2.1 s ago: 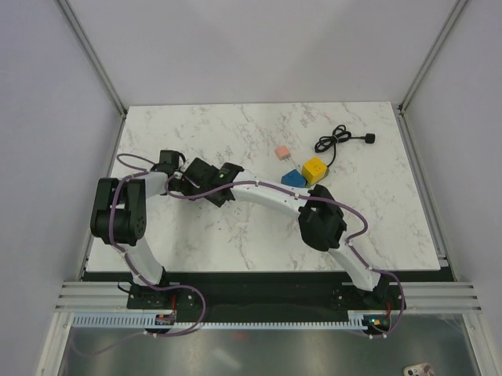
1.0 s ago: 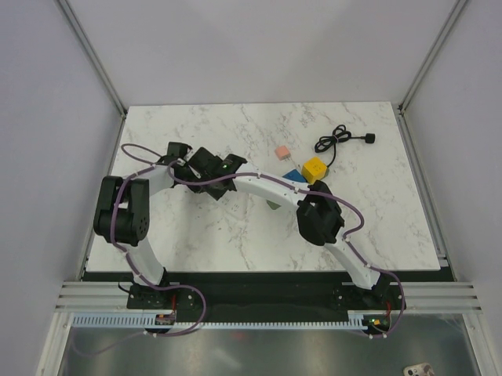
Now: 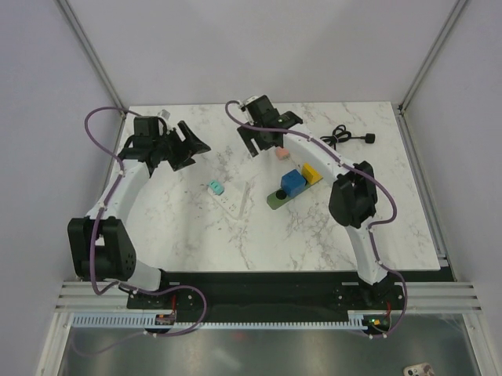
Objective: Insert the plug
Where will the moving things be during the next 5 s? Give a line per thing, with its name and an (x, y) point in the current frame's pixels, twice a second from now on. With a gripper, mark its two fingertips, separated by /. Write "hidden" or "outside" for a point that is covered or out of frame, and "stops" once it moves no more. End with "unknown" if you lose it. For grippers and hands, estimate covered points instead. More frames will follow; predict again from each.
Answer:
pink plug: (282, 153) (282, 153) (274, 148) (254, 144) (232, 151) (225, 156) (224, 157) (221, 160) (222, 162) (220, 163) (226, 174)
robot's left gripper: (195, 160)/(209, 148) (203, 169)/(216, 160) (205, 166)/(213, 160) (213, 163)/(226, 162) (211, 168)/(228, 173) (212, 170)/(229, 173) (214, 167)/(230, 171) (215, 164)/(229, 168) (221, 170)/(226, 171) (220, 171)/(225, 173) (228, 183)/(232, 185)
robot's right gripper: (255, 151)/(274, 138) (277, 151)/(295, 142) (280, 154)/(286, 152) (249, 137)/(258, 138) (225, 164)/(229, 168) (222, 155)/(224, 160) (221, 155)/(222, 161) (217, 160)/(218, 166) (219, 163)/(220, 169) (217, 168)/(217, 176) (231, 171)/(233, 175)

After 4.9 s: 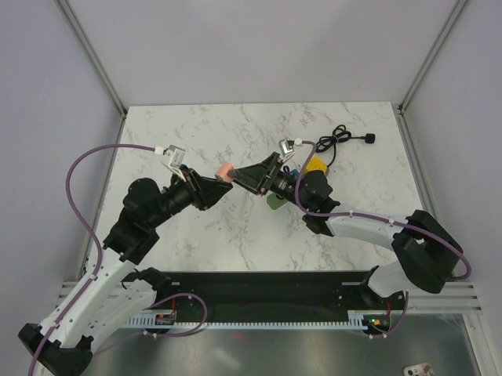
pink plug: (225, 172) (235, 187) (238, 190) (238, 193) (233, 182) (242, 157) (238, 176) hidden hidden hidden hidden
robot's left gripper: (227, 182)/(232, 184) (236, 197)/(239, 199) (240, 199)/(242, 201) (242, 203)/(243, 206) (240, 204)/(247, 209) (184, 185)/(198, 169) (165, 192)/(179, 174) stops
robot's right gripper: (229, 172)/(231, 176) (244, 185)/(240, 180) (247, 196)/(242, 189) (242, 198)/(239, 196) (237, 183)/(236, 180) (245, 150)/(251, 146) (236, 192)/(242, 187) (236, 202)/(241, 197) stops

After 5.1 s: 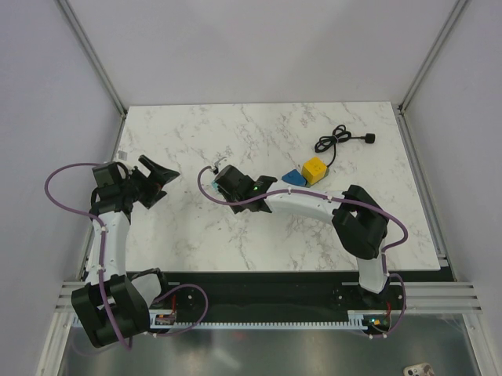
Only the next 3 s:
robot's left gripper: (165, 191)/(177, 174) (165, 191)/(177, 173) (164, 192)/(175, 174) (163, 192)/(175, 174) (164, 192)/(176, 174) (174, 187)/(183, 172) (213, 190)/(224, 196)
robot's right gripper: (235, 203)/(241, 199) (235, 202)/(241, 198) (236, 203)/(242, 199) (236, 205)/(242, 202) (236, 217)/(255, 202) (264, 193)/(290, 181) (289, 194)/(310, 189)

